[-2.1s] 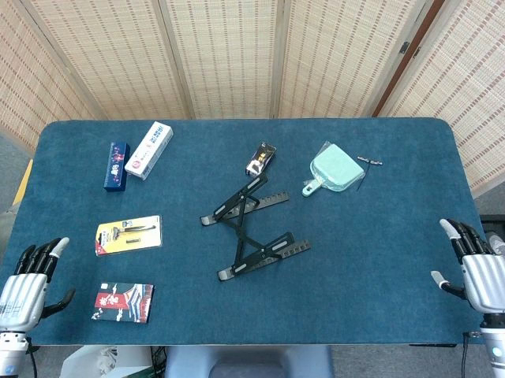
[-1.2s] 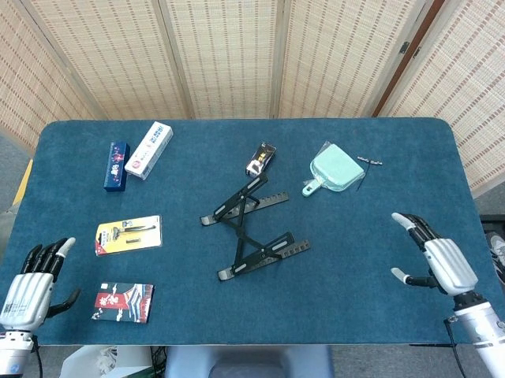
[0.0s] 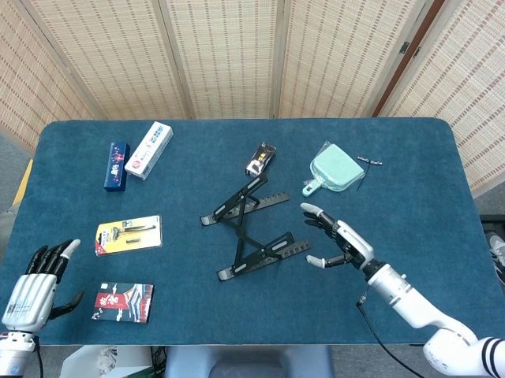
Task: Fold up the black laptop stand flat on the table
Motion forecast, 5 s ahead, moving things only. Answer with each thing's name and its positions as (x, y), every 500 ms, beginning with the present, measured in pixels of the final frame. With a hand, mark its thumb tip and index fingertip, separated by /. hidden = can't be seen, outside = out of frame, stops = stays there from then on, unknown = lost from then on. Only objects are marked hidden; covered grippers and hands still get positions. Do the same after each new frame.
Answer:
black folding laptop stand: (252, 230) (252, 230) (249, 230) (245, 234) (242, 238) (241, 241) stops
left robot hand: (83, 292)/(79, 241) (82, 293)/(78, 242) (83, 294)/(80, 242) (86, 295)/(83, 243) (84, 297)/(81, 245) (84, 297)/(82, 246) (87, 296)/(85, 245) (89, 297)/(88, 246) (90, 298)/(90, 247) stops
right robot hand: (308, 258)/(301, 205) (288, 261)/(278, 209) (270, 276)/(254, 221) (249, 291)/(228, 233) (233, 299)/(210, 242) (231, 293)/(211, 236) (246, 291)/(230, 235) (261, 300)/(247, 243) (258, 307)/(245, 252) (253, 307)/(242, 255) (247, 309)/(236, 260)

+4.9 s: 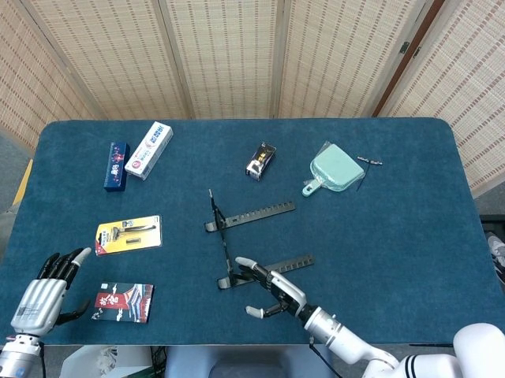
left robot hand: (89, 301)/(90, 249) (88, 302)/(89, 250) (88, 302)/(89, 250) (88, 304)/(89, 252) (89, 303)/(91, 251) (98, 298)/(101, 246) (111, 290)/(118, 239) (107, 293)/(111, 241) (104, 295)/(108, 243) (103, 295)/(107, 243) (107, 294)/(111, 243)
right robot hand: (247, 309)/(237, 259) (243, 312)/(233, 264) (244, 315)/(233, 268) (244, 325)/(232, 277) (249, 318)/(238, 270) (253, 292)/(245, 244) (248, 260)/(242, 215) (235, 252)/(230, 210) (224, 253)/(219, 213) (219, 255)/(213, 214) (228, 256)/(216, 211)

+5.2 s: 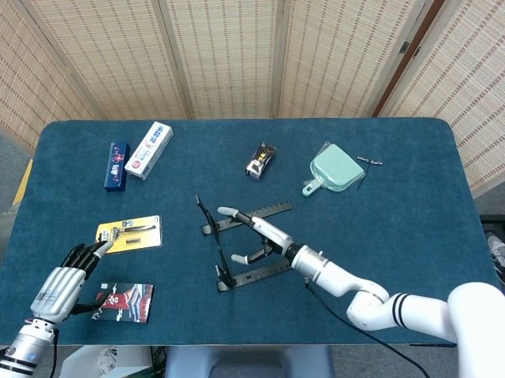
black folding laptop stand: (239, 244) (239, 244) (239, 244) (239, 244) (239, 244) (240, 243) (246, 241) (252, 244) stops
left robot hand: (109, 293)/(113, 243) (134, 290)/(146, 241) (136, 290)/(147, 240) (132, 289)/(142, 239) (130, 290)/(139, 239) (131, 291)/(140, 240) (135, 291)/(145, 242) (141, 289)/(152, 239) (141, 288)/(153, 239) (132, 291)/(141, 241) (125, 295)/(132, 243)
right robot hand: (232, 257)/(219, 209) (255, 252)/(236, 197) (254, 282)/(217, 232) (247, 303)/(196, 261) (243, 302)/(189, 268) (250, 307)/(197, 273) (273, 293)/(224, 252) (288, 281)/(243, 237) (285, 266)/(247, 223) (258, 249)/(227, 212) (238, 242)/(211, 210)

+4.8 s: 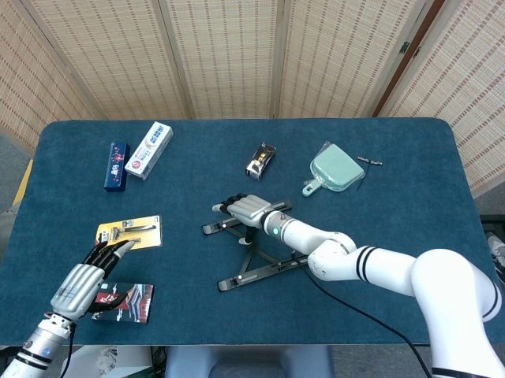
left robot hand: (126, 294)/(133, 243) (123, 296)/(130, 245) (122, 297)/(128, 246) (122, 299)/(128, 247) (125, 299)/(132, 248) (128, 300)/(136, 249) (127, 301)/(135, 250) (127, 301)/(135, 250) (125, 301)/(133, 250) (122, 300)/(128, 249) (118, 300)/(122, 248)
right robot hand: (241, 241)/(213, 208) (233, 244)/(209, 212) (230, 252)/(205, 222) (232, 275)/(201, 246) (269, 277)/(228, 245) (300, 279)/(261, 243) (307, 274)/(273, 237) (307, 266)/(274, 229) (304, 251)/(274, 213) (291, 237)/(264, 199) (256, 250)/(226, 213)

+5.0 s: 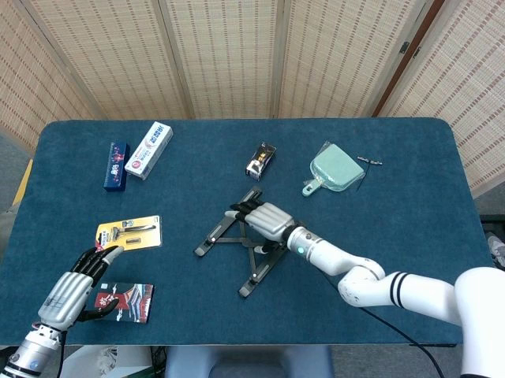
black folding laptop stand: (249, 241) (249, 241) (249, 241) (255, 246) (267, 255) (267, 255) (267, 255) (267, 255) (267, 255) (260, 254) (249, 255)
left robot hand: (118, 300)/(122, 248) (118, 300)/(125, 248) (118, 299)/(122, 248) (117, 300)/(122, 249) (122, 299)/(129, 247) (139, 279)/(154, 227) (167, 255)/(183, 208) (180, 240)/(193, 195) (186, 237)/(197, 193) (186, 239)/(194, 195) (186, 243)/(194, 198)
right robot hand: (256, 250)/(226, 213) (227, 257)/(195, 224) (226, 260)/(194, 230) (229, 269)/(195, 241) (250, 280)/(211, 252) (285, 268)/(245, 236) (315, 264)/(278, 228) (322, 258)/(289, 220) (309, 249)/(286, 213) (301, 246)/(274, 210) (287, 246)/(261, 210)

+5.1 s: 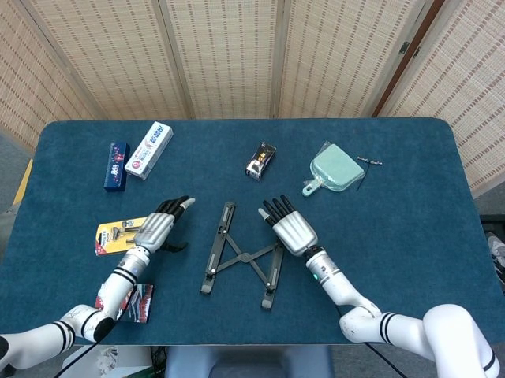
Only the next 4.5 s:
black folding laptop stand: (246, 255) (240, 256) (236, 257) (234, 258) (232, 258) (230, 259) (230, 261) (229, 265) (229, 269) (227, 271)
left robot hand: (186, 244)/(194, 199) (190, 248)/(197, 204) (192, 251)/(198, 207) (187, 252)/(193, 209) (184, 258)/(190, 214) (191, 261)/(198, 216) (194, 263)/(203, 218) (196, 268)/(207, 223) (202, 272)/(214, 228) (205, 275)/(218, 230)
right robot hand: (285, 246)/(259, 209) (278, 245)/(253, 209) (274, 244)/(249, 209) (272, 245)/(247, 210) (270, 246)/(244, 210) (268, 247)/(243, 211) (267, 247)/(240, 212) (262, 249)/(234, 216) (255, 251)/(225, 221) (250, 253)/(219, 224)

